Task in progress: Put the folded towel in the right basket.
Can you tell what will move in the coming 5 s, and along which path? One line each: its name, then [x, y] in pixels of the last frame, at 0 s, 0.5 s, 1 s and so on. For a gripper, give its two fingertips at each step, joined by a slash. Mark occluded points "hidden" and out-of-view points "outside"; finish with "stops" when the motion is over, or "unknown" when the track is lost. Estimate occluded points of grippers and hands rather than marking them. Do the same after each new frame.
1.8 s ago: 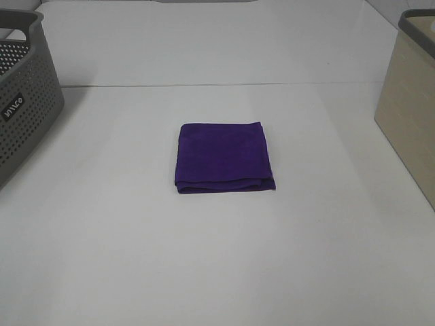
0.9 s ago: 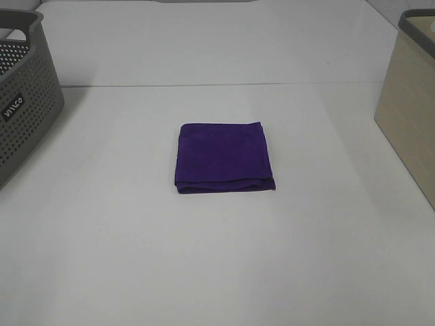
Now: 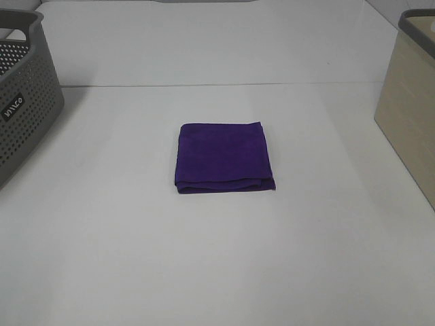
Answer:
folded purple towel: [224, 158] [224, 158] [224, 158] [224, 158] [224, 158] [224, 158] [224, 158] [224, 158] [224, 158] [224, 158] [197, 158]
black robot gripper: outside outside outside outside outside outside outside [301, 124]/[355, 146] [259, 134]/[303, 153] [248, 138]/[288, 159] [208, 152]/[235, 163]

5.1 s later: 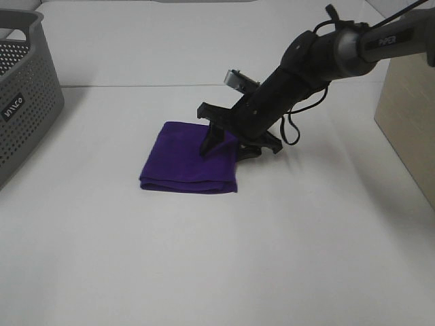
folded purple towel: [194, 158] [200, 149] [210, 121] [351, 17] hidden hidden hidden hidden hidden hidden hidden
black robot gripper: [203, 154]/[228, 163] [203, 130]/[218, 135] [208, 88]/[216, 90] outside outside outside outside outside outside outside outside

